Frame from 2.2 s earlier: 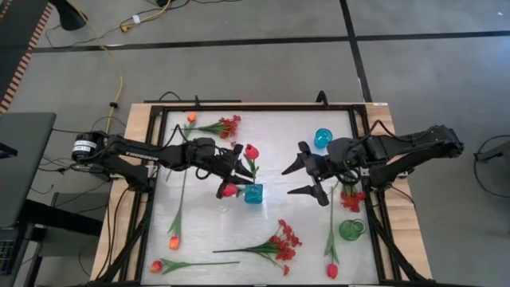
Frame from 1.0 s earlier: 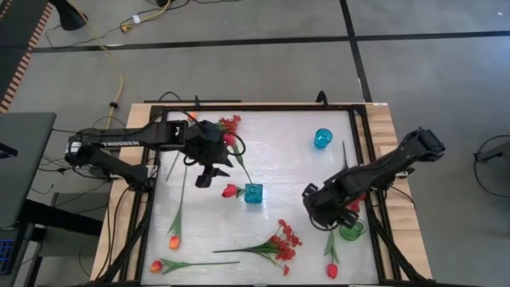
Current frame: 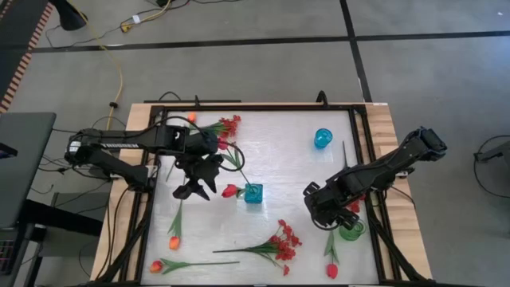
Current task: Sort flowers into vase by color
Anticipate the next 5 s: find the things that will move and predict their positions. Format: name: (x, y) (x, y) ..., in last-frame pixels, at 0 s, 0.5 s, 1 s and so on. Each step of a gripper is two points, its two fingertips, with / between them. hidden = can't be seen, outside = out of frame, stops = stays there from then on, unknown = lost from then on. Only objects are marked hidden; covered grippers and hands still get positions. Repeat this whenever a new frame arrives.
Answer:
red tulip: (331, 246) (331, 246) (331, 246) (331, 246) (331, 246) (331, 246) (330, 245) (330, 245) (330, 245) (330, 244) (323, 232)
robot's left gripper: (215, 193)/(209, 200) (204, 188)/(199, 194) (186, 186)/(182, 192) (191, 178)/(186, 184) (191, 175)/(186, 181) (190, 175)/(184, 181) (188, 177)/(182, 183) (184, 176)/(178, 182) stops
robot's right gripper: (331, 221)/(317, 209) (330, 220)/(317, 209) (327, 227)/(311, 217) (336, 252)/(320, 245) (336, 254)/(321, 246) (333, 253)/(325, 248) (321, 247)/(320, 246) (328, 252)/(319, 246) (336, 255)/(321, 247) (330, 253)/(321, 248) (320, 238)/(319, 237)

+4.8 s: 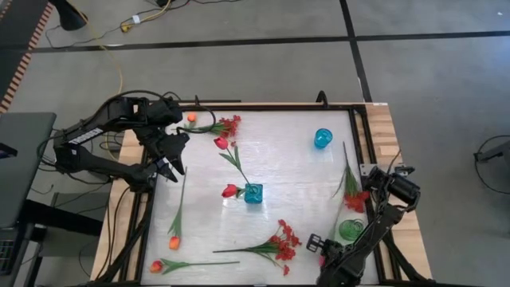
red tulip: (331, 237) (312, 225) (280, 171) (265, 173) (263, 160) (267, 148) (279, 147) (282, 144) (279, 144) (272, 150) (267, 157)
bunch of small red flowers: (353, 190) (336, 186) stops
robot's left gripper: (183, 176)/(177, 182) (185, 174)/(179, 181) (187, 173)/(182, 180) (182, 174)/(178, 178) (181, 165)/(181, 165) (229, 139)/(227, 144) (253, 141)/(249, 151) (238, 136)/(235, 147) (222, 131)/(221, 141) (217, 133)/(216, 141) (217, 133)/(216, 141)
robot's right gripper: (328, 244)/(327, 243) (307, 231)/(307, 231) (276, 174)/(276, 173) (263, 173)/(263, 172) (261, 165)/(260, 163) (263, 142)/(263, 141) (282, 143)/(281, 142) (277, 141)/(277, 140) (279, 144)/(278, 143) (270, 149)/(270, 148) (265, 156)/(265, 154)

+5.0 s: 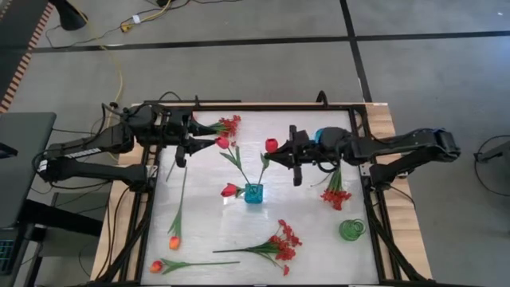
red tulip: (267, 157) (265, 163) (267, 168) stops
bunch of small red flowers: (274, 247) (274, 247) (274, 247) (274, 247) (274, 247) (274, 247) (274, 247) (275, 247) (275, 245) (259, 237) (223, 180)
robot's left gripper: (217, 133)/(216, 141) (217, 133)/(216, 142) (216, 138)/(216, 146) (213, 150)/(212, 158) (207, 186)/(206, 194) (216, 222)/(215, 230) (241, 249)/(239, 258) (252, 251)/(250, 259) (249, 250)/(249, 250) (233, 239)/(233, 239) (200, 190)/(200, 190)
robot's right gripper: (265, 156)/(265, 154) (262, 163)/(262, 161) (265, 178)/(264, 165) (287, 191)/(285, 176) (305, 197)/(304, 182) (311, 200)/(311, 183) (321, 199)/(319, 182) (326, 198)/(322, 182) (324, 198)/(320, 182) (318, 194)/(316, 177) (314, 187)/(315, 171)

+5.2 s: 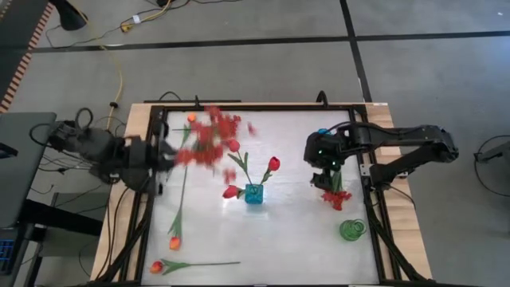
bunch of small red flowers: (206, 145) (201, 82) (250, 69) (263, 67) (270, 67) (277, 73) (280, 74) (284, 73) (322, 67) (340, 85) (341, 88)
robot's left gripper: (195, 157)/(195, 157) (195, 106)/(195, 106) (236, 89)/(236, 89) (257, 86)/(257, 86) (261, 91)/(261, 91) (266, 98)/(266, 98) (267, 101)/(267, 101) (267, 96)/(267, 101) (248, 89)/(248, 94) stops
robot's right gripper: (311, 183)/(313, 167) (296, 144)/(300, 129) (286, 108)/(287, 95) (268, 91)/(269, 80) (265, 92)/(266, 80) (263, 96)/(263, 84) (263, 94)/(263, 85) (265, 87)/(265, 87) (304, 83)/(304, 83) (327, 98)/(327, 97) (327, 102)/(328, 101)

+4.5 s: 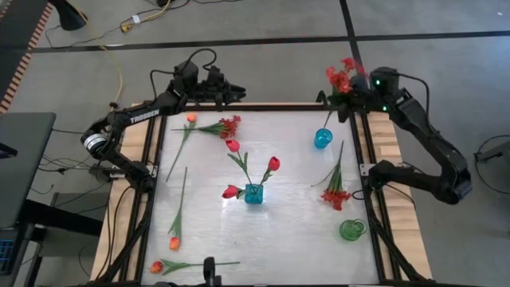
bunch of small red flowers: (340, 85) (341, 88) (341, 90) (337, 98) (332, 105) stops
robot's left gripper: (245, 90)/(245, 94) (245, 90)/(245, 94) (245, 93)/(246, 97) (246, 93)/(246, 97) (246, 93)/(246, 98) (246, 95)/(246, 100) (245, 100)/(245, 105) stops
robot's right gripper: (327, 98)/(327, 97) (327, 102)/(328, 101) (328, 103)/(329, 102) (324, 111)/(325, 110) (321, 116)/(324, 113) (323, 132)/(331, 122) (340, 152)/(347, 140) (354, 174)/(345, 158) (347, 179)/(333, 167) (348, 180)/(336, 172) (341, 181)/(330, 173)

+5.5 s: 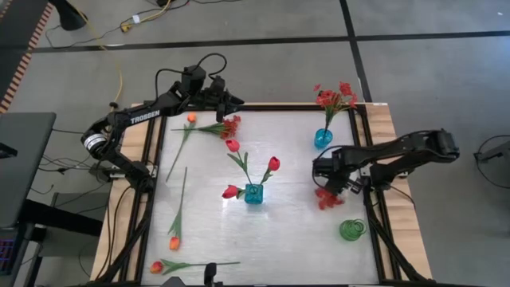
bunch of small red flowers: (332, 188) (318, 162) (344, 128) (346, 123) (347, 120) (345, 120) (343, 120) (342, 120) (340, 121) (338, 122) (335, 125)
robot's right gripper: (336, 181)/(335, 181) (313, 166)/(313, 165) (330, 130)/(330, 129) (331, 123)/(331, 122) (333, 121)/(333, 119) (332, 121)/(333, 120) (330, 120)/(331, 119) (328, 125)/(329, 124) (329, 124)/(330, 122) (328, 127)/(332, 121) (328, 128)/(335, 120)

